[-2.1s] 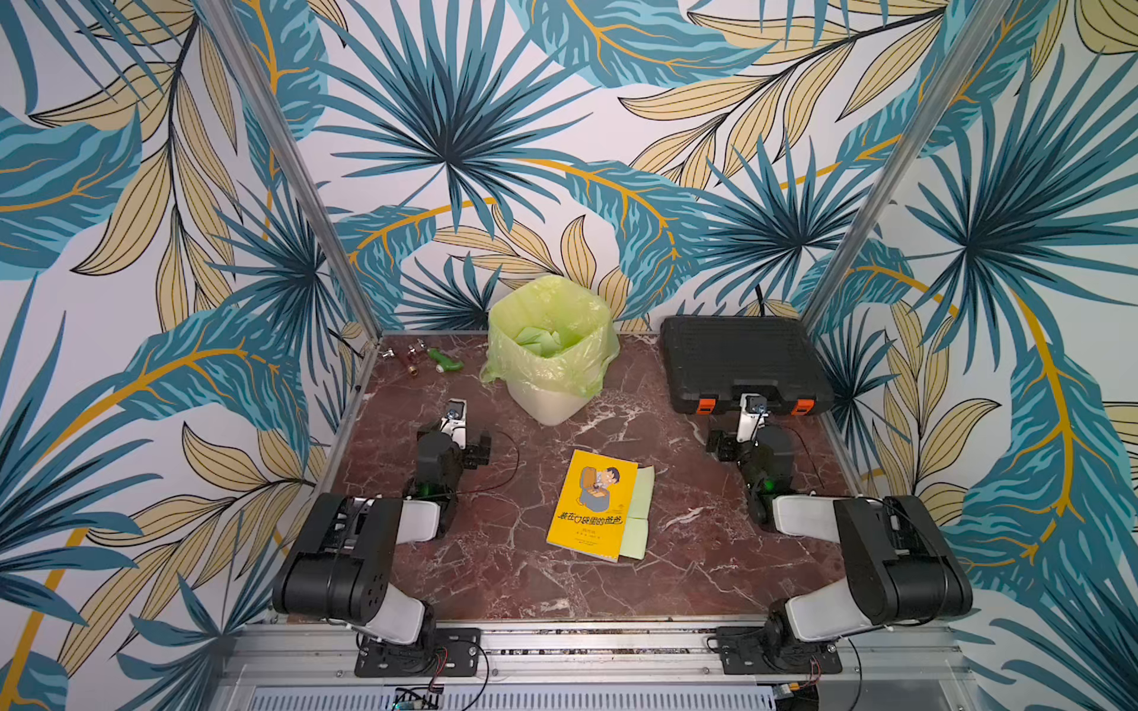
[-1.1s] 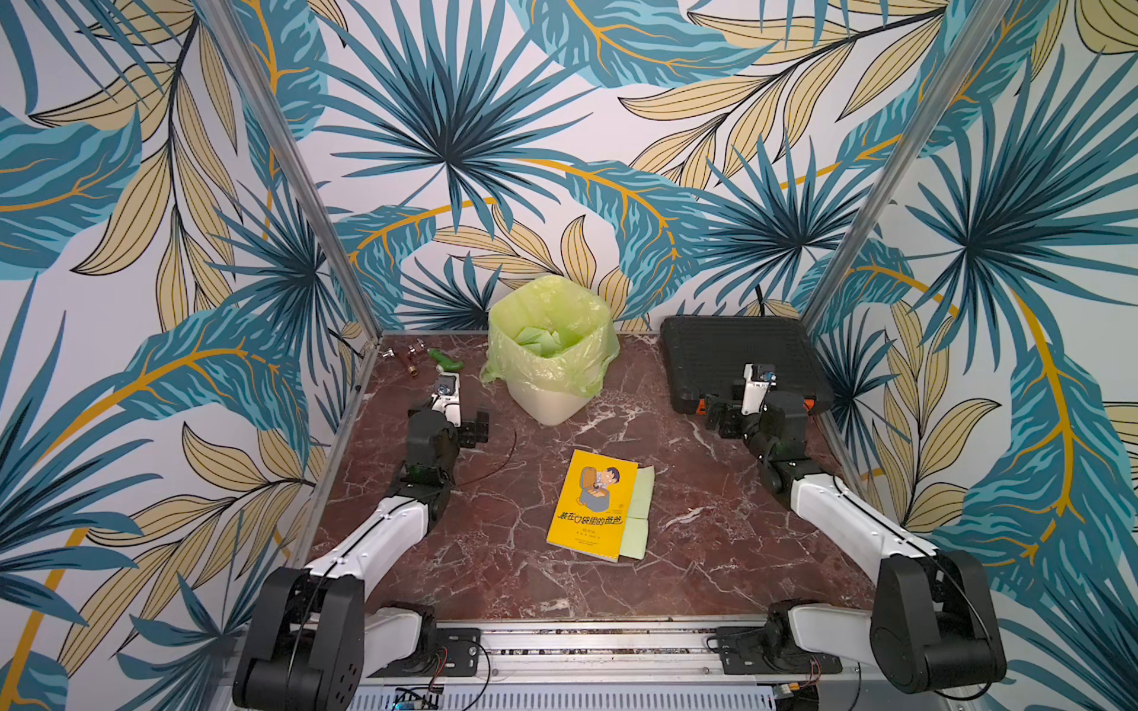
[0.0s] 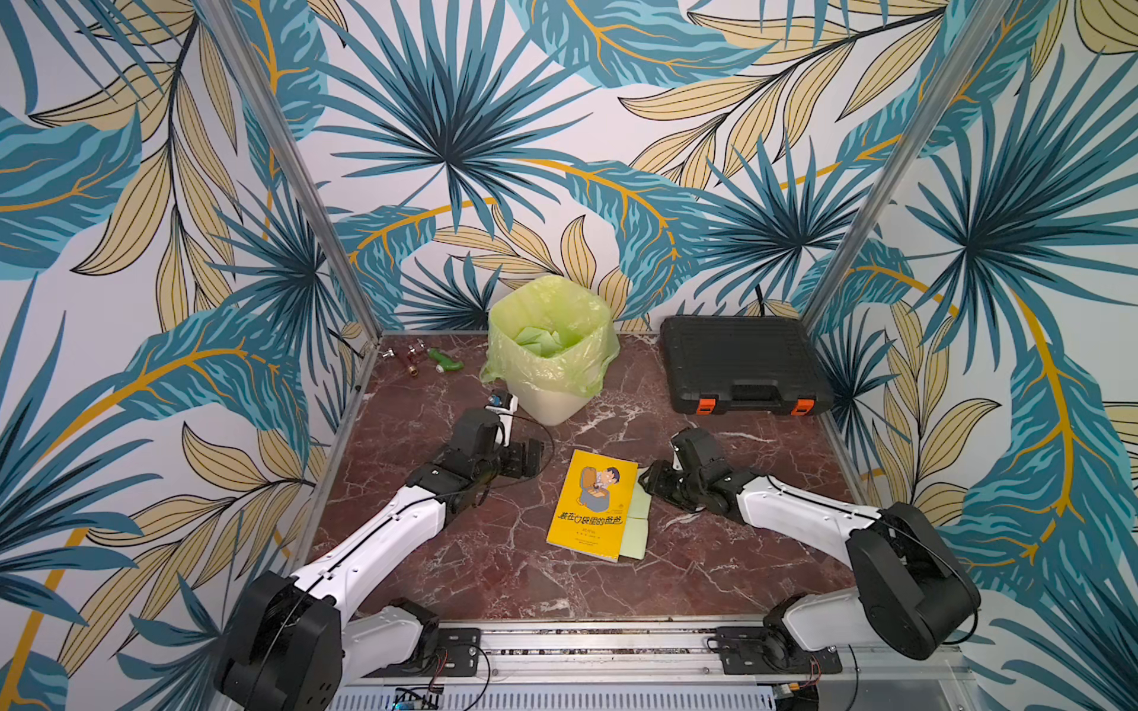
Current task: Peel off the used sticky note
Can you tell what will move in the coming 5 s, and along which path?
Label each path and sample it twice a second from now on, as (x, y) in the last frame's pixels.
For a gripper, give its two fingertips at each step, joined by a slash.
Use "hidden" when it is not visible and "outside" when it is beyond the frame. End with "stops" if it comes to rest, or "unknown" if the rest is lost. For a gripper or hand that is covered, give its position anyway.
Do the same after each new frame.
yellow paperback book: (592, 505) (592, 505) (589, 502) (582, 497) (574, 495) (569, 494) stops
light green sticky note: (635, 480) (635, 479) (621, 466) (587, 448) (553, 444) (538, 444) stops
robot's left gripper: (503, 438)/(545, 446) (503, 439)/(545, 447) (535, 440)/(575, 454) (549, 455)/(587, 475) (530, 453)/(571, 469) (486, 464)/(529, 466) (481, 477)/(519, 472) (494, 483)/(521, 476) (502, 484)/(523, 477) stops
robot's right gripper: (640, 477)/(658, 485) (642, 477)/(644, 478) (619, 454)/(620, 454) (588, 435)/(588, 435) (554, 433)/(554, 433) (524, 445)/(525, 446) (527, 452)/(528, 452) stops

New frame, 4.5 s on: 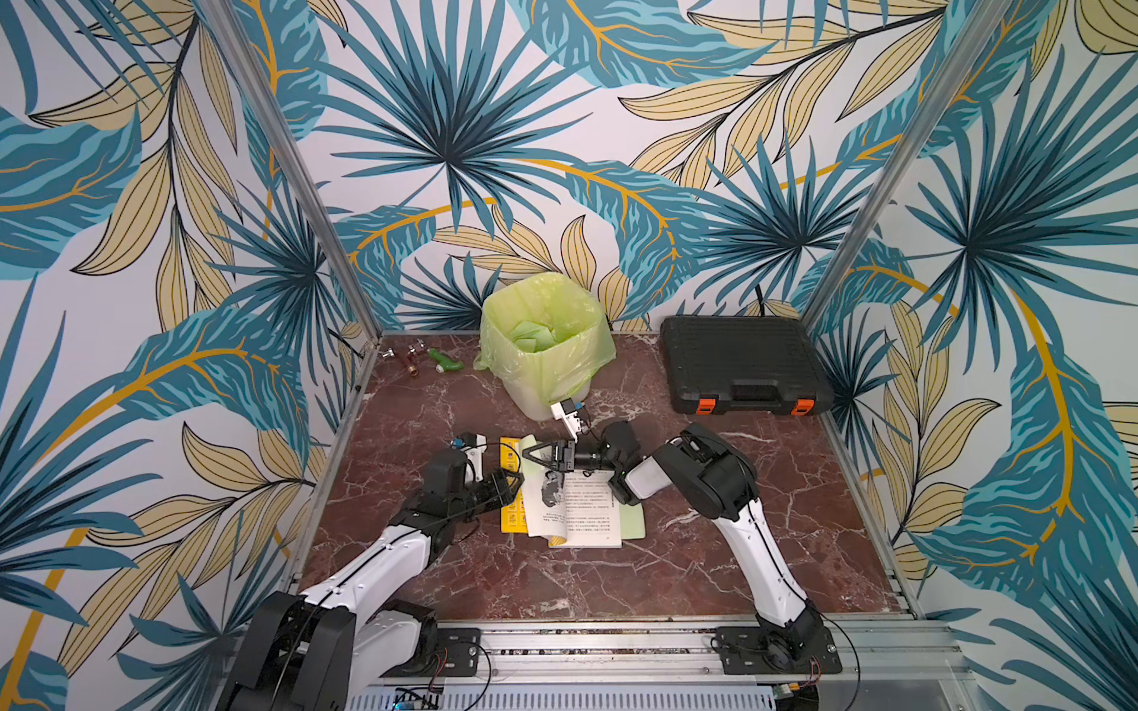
light green sticky note: (533, 451) (533, 451) (533, 451) (533, 451) (533, 451) (533, 451) (533, 451) (533, 451) (536, 453) (542, 455) (587, 453)
robot's left gripper: (505, 483)/(522, 477) (507, 483)/(522, 478) (507, 483)/(522, 478) (507, 484)/(519, 480) (505, 483)/(517, 479) (504, 482)/(519, 476) (504, 476)/(519, 470) (505, 475)/(521, 467) (510, 474)/(524, 467) (523, 466)/(523, 466) (523, 464)/(523, 464)
robot's right gripper: (527, 454)/(527, 454) (528, 454)/(528, 454) (528, 454)/(529, 454) (528, 454)/(528, 454) (528, 455)/(528, 455) (529, 456)/(529, 456) (530, 456)/(530, 456) (530, 457)/(530, 456) (531, 457)/(531, 457) (542, 461)/(542, 461) (584, 451)/(586, 451)

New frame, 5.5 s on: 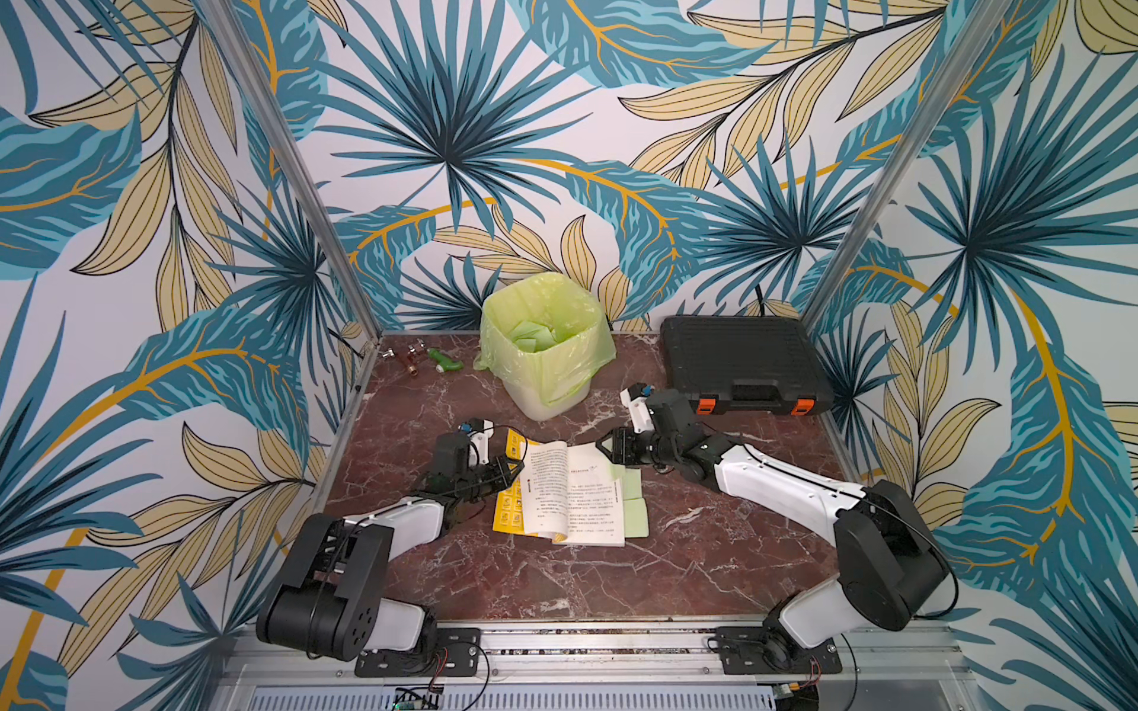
robot's left gripper: (521, 465)/(522, 464) (518, 464)/(519, 464) (516, 463)/(518, 463) (498, 452)/(520, 446) (530, 465)/(538, 464) (535, 478)/(543, 477) stops
robot's right gripper: (598, 442)/(615, 442) (593, 446)/(613, 442) (556, 477)/(570, 475) (543, 477)/(558, 474) (537, 474)/(547, 473) (542, 473)/(553, 471) (606, 437)/(622, 436) (620, 447)/(640, 447) (618, 444)/(627, 444) stops

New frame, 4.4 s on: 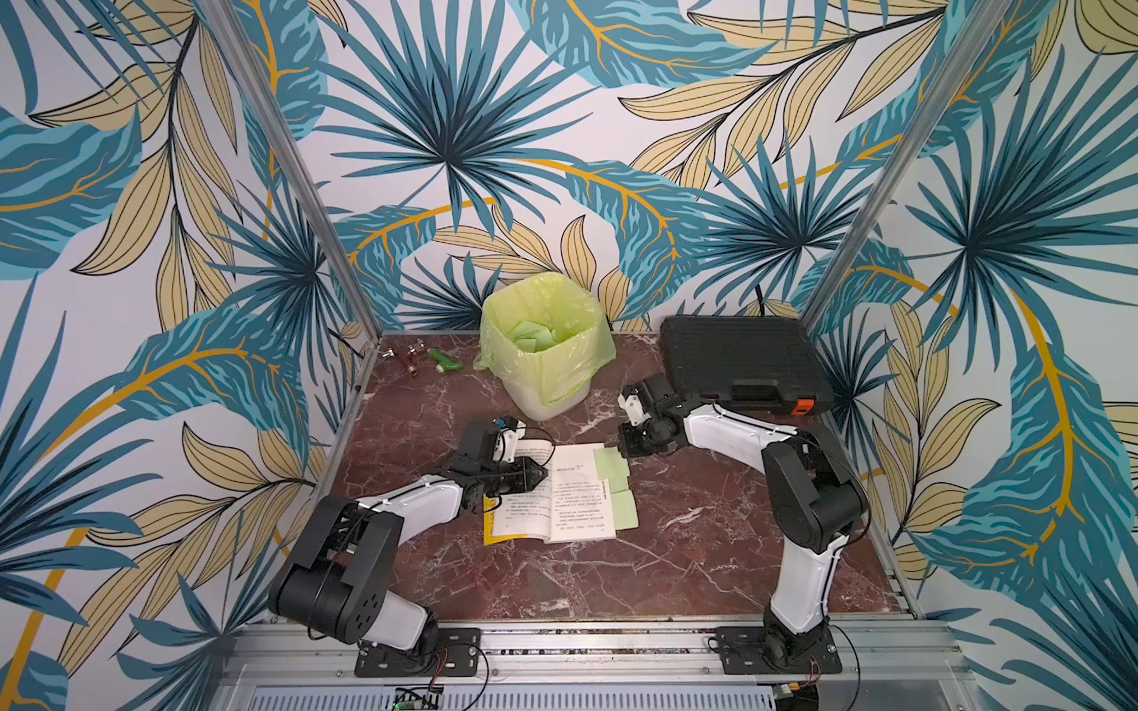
light green sticky note: (610, 462) (610, 462) (610, 462) (610, 462) (610, 462) hidden hidden (601, 471) (581, 367) (551, 299) (542, 325)
robot's right gripper: (621, 445)/(622, 445) (618, 447)/(619, 447) (606, 457)/(607, 456) (608, 450)/(609, 450) (601, 444)/(602, 443) (591, 472)/(592, 471) (589, 493)/(589, 492) (605, 488)/(605, 487) (598, 369)/(598, 369) (558, 294)/(559, 294) (577, 324)/(591, 319)

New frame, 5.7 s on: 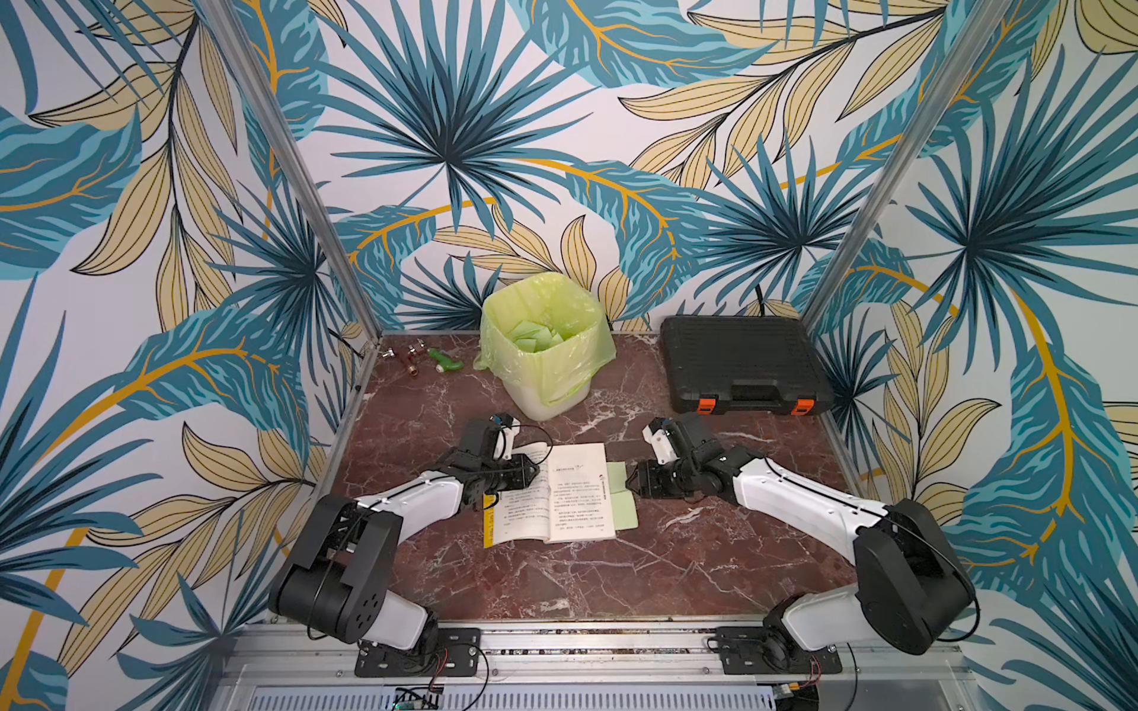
light green sticky note: (621, 510) (621, 510) (599, 491) (569, 477) (533, 479) stops
robot's left gripper: (529, 471)/(538, 470) (529, 471)/(537, 470) (529, 472)/(538, 471) (523, 473)/(536, 471) (508, 471)/(525, 467) (493, 479)/(510, 474) (499, 488)/(514, 484) (495, 495)/(509, 491) (500, 497)/(513, 493) (506, 497)/(515, 494) (511, 495)/(518, 493)
robot's right gripper: (627, 483)/(644, 483) (618, 497)/(626, 499) (616, 480)/(616, 480) (562, 458)/(563, 458) (521, 465)/(521, 465) (512, 469)/(513, 469) (513, 466)/(514, 466) stops

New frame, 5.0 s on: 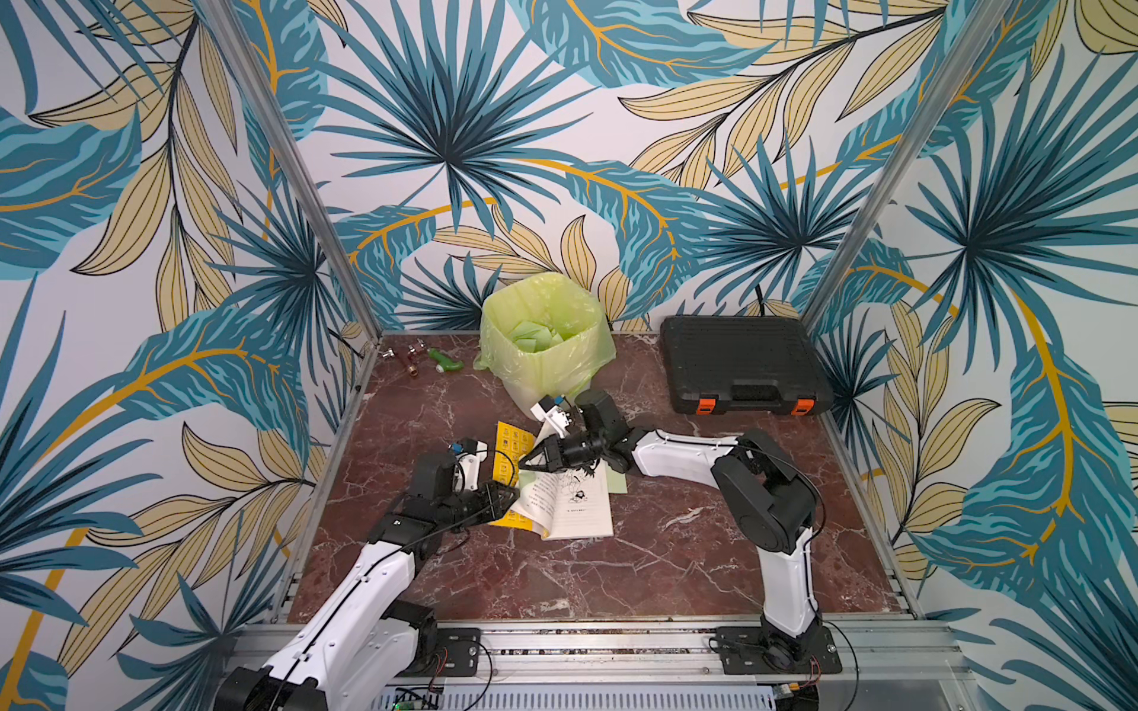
light green sticky note: (526, 476) (528, 475) (537, 475) (590, 490) (601, 500) (599, 508) (586, 428) (573, 347) (553, 312) (533, 332) (533, 332)
robot's right gripper: (521, 464)/(522, 464) (522, 461)/(523, 461) (528, 460)/(529, 460) (588, 471)/(588, 471) (607, 494)/(608, 494) (596, 517)/(597, 517) (606, 443)/(607, 443) (582, 293)/(583, 293) (574, 289)/(584, 288) (615, 374)/(627, 374) (619, 448)/(631, 450)

